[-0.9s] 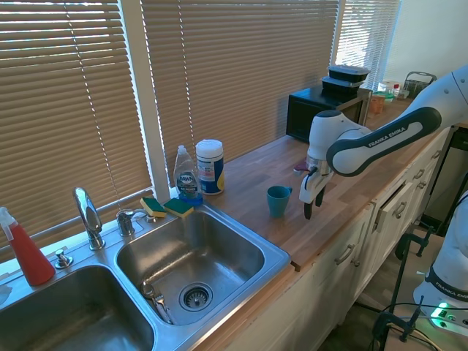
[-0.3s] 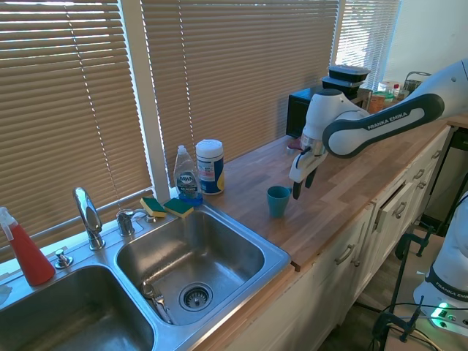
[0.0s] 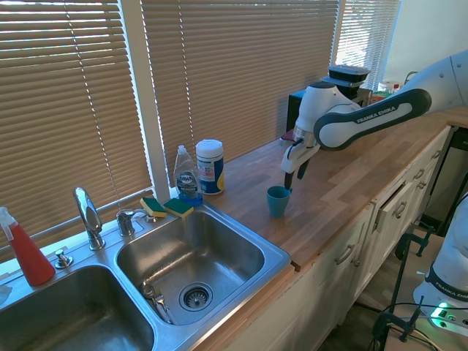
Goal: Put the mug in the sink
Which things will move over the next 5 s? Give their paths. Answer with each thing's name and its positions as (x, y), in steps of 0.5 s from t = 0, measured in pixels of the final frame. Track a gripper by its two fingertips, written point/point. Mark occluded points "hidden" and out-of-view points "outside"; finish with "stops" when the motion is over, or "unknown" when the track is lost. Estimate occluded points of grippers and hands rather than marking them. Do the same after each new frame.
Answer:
teal mug: (278, 200) (276, 200) (274, 199) (273, 200) (269, 199) (264, 197) (259, 194) (222, 223) (196, 248) (187, 264) (188, 268)
gripper: (298, 177)/(287, 187) (285, 178)/(273, 187) (281, 188)/(268, 197) (278, 191)/(268, 199) (275, 194)/(269, 198) (272, 196)/(271, 196) (267, 187)/(267, 187) (223, 220)/(223, 220) (194, 245)/(194, 245) (195, 259)/(195, 259) (195, 260)/(195, 260)

